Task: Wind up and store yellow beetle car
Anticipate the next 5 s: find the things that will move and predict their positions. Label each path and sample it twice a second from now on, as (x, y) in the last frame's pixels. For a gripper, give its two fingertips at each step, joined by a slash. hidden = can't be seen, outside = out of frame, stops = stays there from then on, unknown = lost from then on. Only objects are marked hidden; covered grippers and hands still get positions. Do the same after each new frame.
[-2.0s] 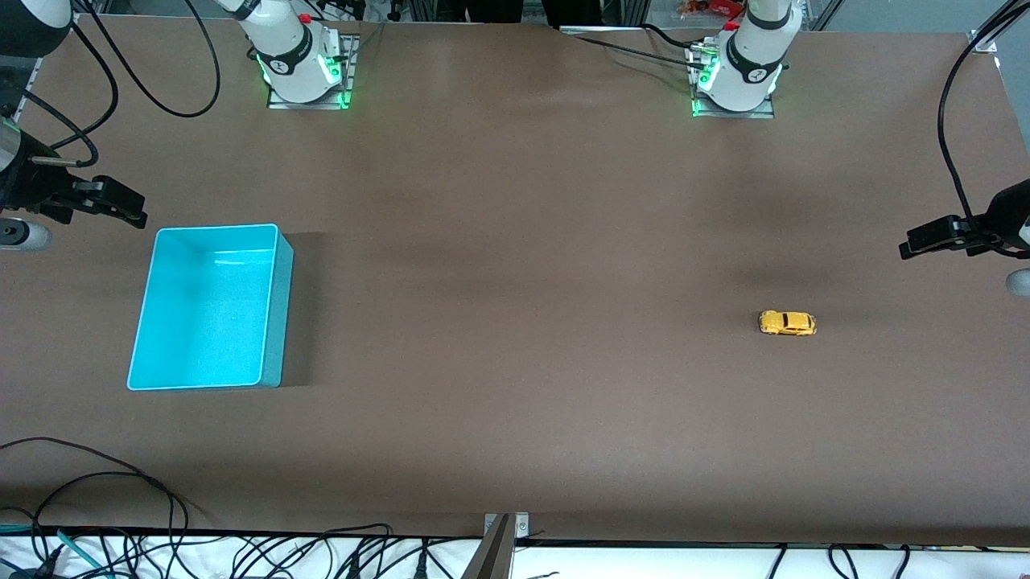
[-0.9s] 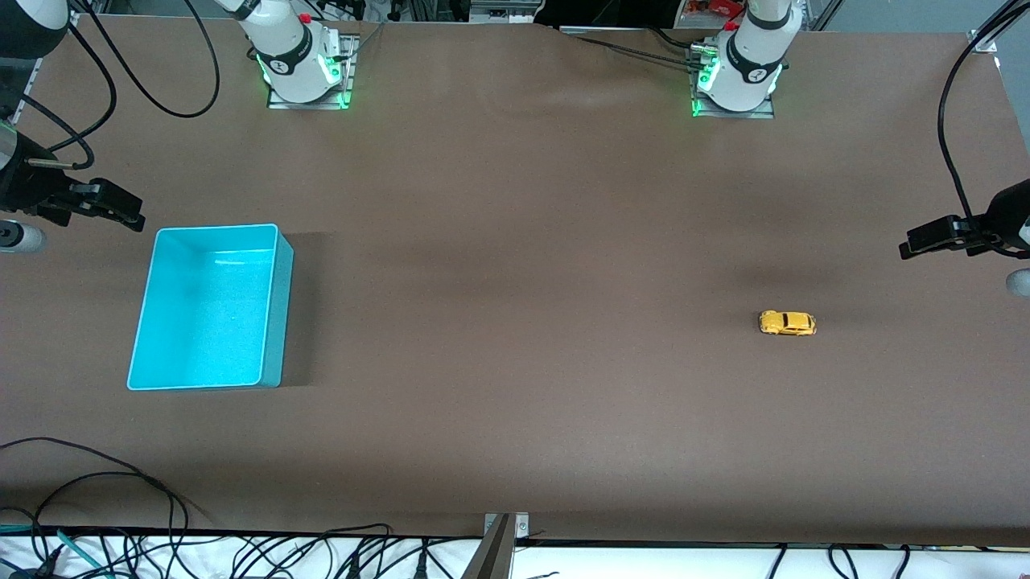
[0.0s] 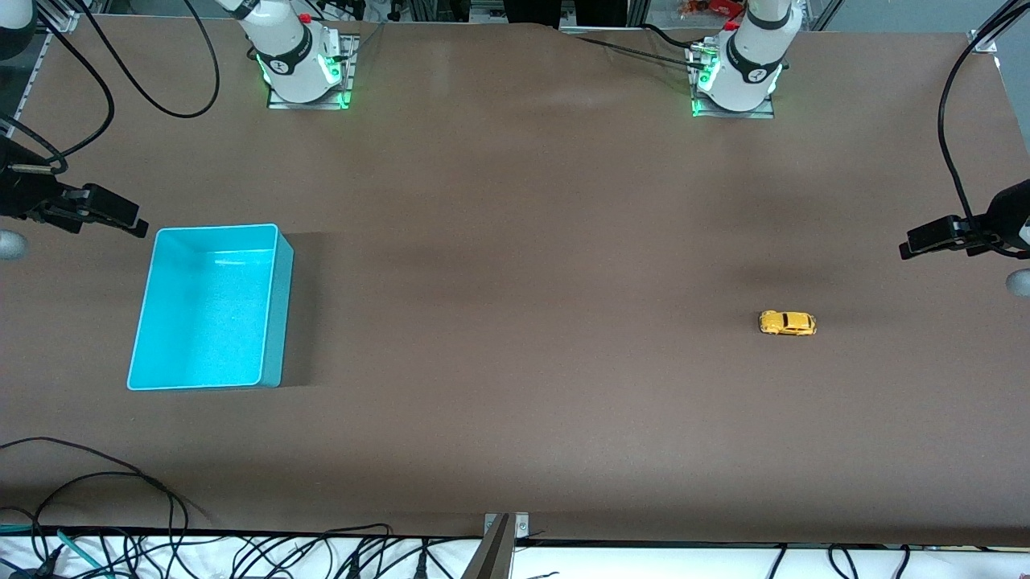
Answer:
robot's left gripper: (904, 252)/(965, 249) (904, 252)/(965, 249) (904, 252)/(965, 249) (904, 252)/(964, 249) (904, 253)/(964, 250) (905, 253)/(965, 250) (909, 253)/(969, 249) (908, 254)/(968, 250) (913, 264)/(966, 248) (889, 299)/(923, 261) (871, 346)/(879, 298)
robot's right gripper: (81, 227)/(141, 230) (64, 228)/(131, 227) (56, 227)/(124, 226) stops

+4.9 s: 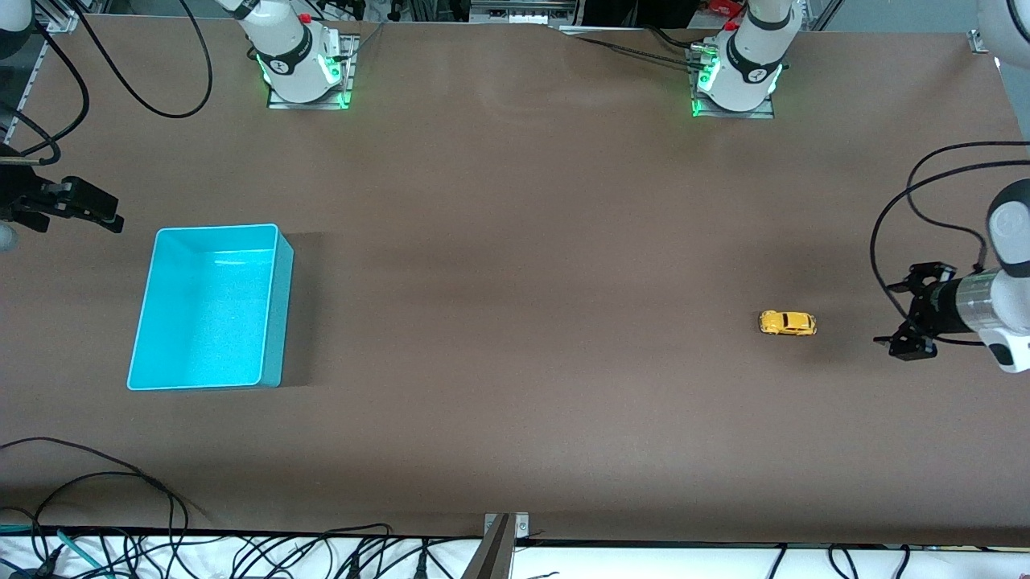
yellow beetle toy car: (787, 323) (787, 323) (787, 323) (787, 323) (787, 323) (787, 324) (769, 327) (743, 325) (747, 323) (767, 325) (782, 326)
robot's left gripper: (877, 339)/(889, 291) (842, 356)/(841, 310) (813, 351)/(810, 309) (797, 343)/(795, 303) (792, 342)/(790, 304) (789, 334)/(788, 314) (779, 339)/(778, 319) (744, 336)/(743, 316) (747, 334)/(747, 314) (769, 335)/(767, 315) (785, 335)/(783, 316)

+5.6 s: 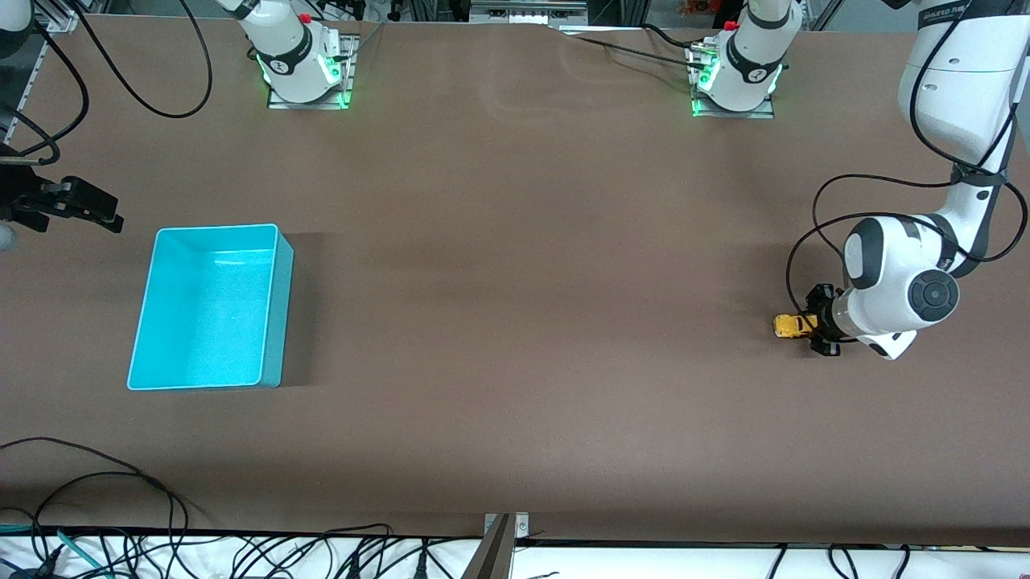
yellow beetle toy car: (801, 326) (801, 326) (800, 326) (800, 326) (643, 326) (472, 325) (328, 323) stops
robot's left gripper: (804, 336)/(802, 316) (812, 336)/(810, 316) (813, 336)/(811, 316) (817, 341)/(813, 313) (823, 353)/(818, 313) (845, 359)/(839, 317) (860, 352)/(862, 308) (862, 346)/(884, 303) (874, 310)/(922, 286) (895, 270)/(955, 263) (897, 256)/(959, 255)
robot's right gripper: (49, 226)/(117, 226) (49, 226)/(117, 226) (49, 226)/(117, 226) (49, 226)/(117, 226) (49, 226)/(117, 226) (49, 226)/(117, 226) (49, 226)/(117, 226) (49, 226)/(117, 226) (49, 226)/(117, 226) (67, 230)/(133, 229) (143, 296)/(201, 290)

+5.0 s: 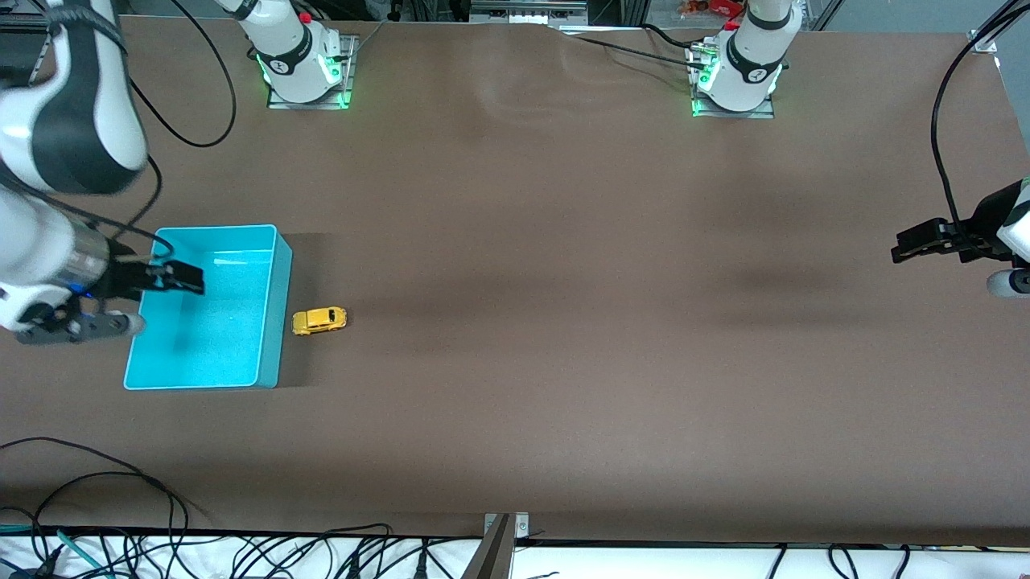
robot's left gripper: (897, 256)/(959, 255) (905, 253)/(968, 257) (907, 253)/(970, 257) (916, 253)/(980, 256) stops
robot's right gripper: (139, 293)/(197, 288) (229, 356)/(282, 344) (314, 350)/(359, 329) (312, 355)/(341, 315) (316, 363)/(330, 316) (333, 332)/(339, 288) (301, 317)/(303, 275) (304, 324)/(307, 282) (310, 335)/(314, 294) (317, 334)/(319, 306) (308, 321)/(309, 300)

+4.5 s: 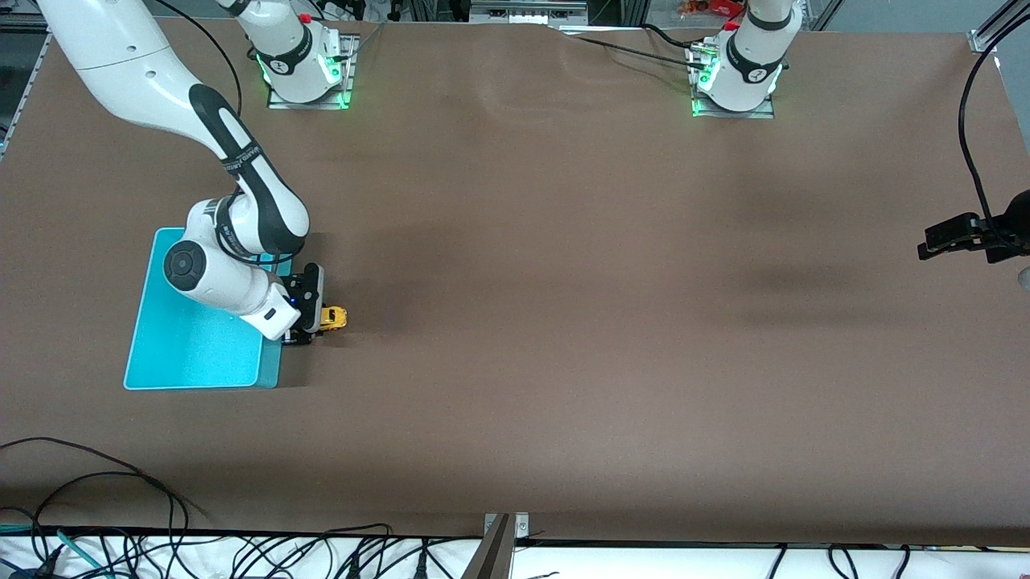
yellow beetle toy car: (320, 318) (310, 307) (289, 281) (255, 267) (217, 264) (211, 260) (221, 261) stops
robot's right gripper: (317, 334)/(319, 307) (307, 319)/(308, 299) (284, 287)/(284, 265) (243, 281)/(241, 259) (202, 277)/(198, 256) (214, 271)/(209, 251) (219, 273)/(213, 250) (206, 283)/(199, 240) (185, 267)/(192, 221) (169, 267)/(204, 230) (135, 237)/(193, 220)

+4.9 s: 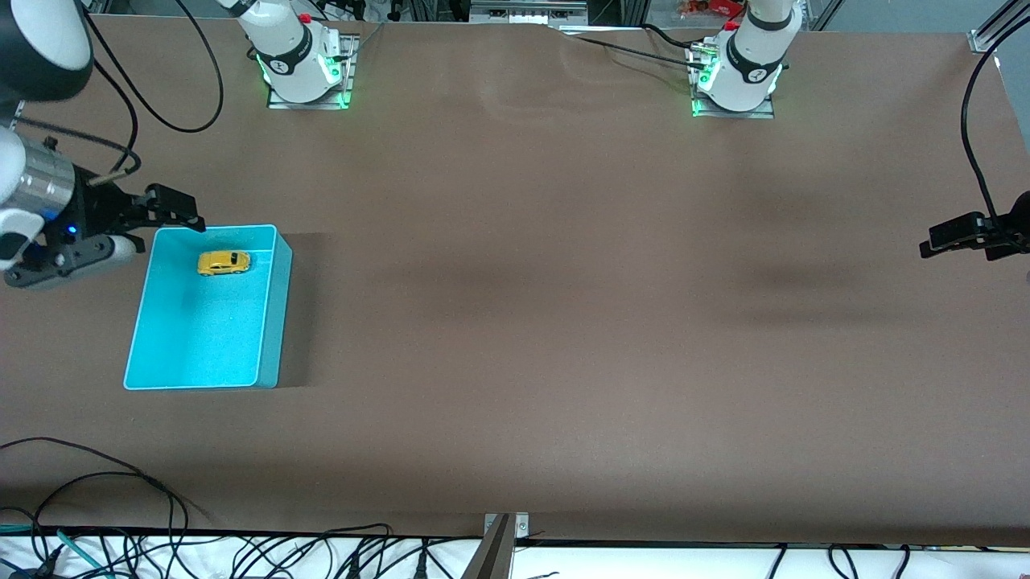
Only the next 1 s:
robot's right gripper: (146, 246)/(200, 226) (108, 219)/(172, 206) (107, 221)/(171, 208)

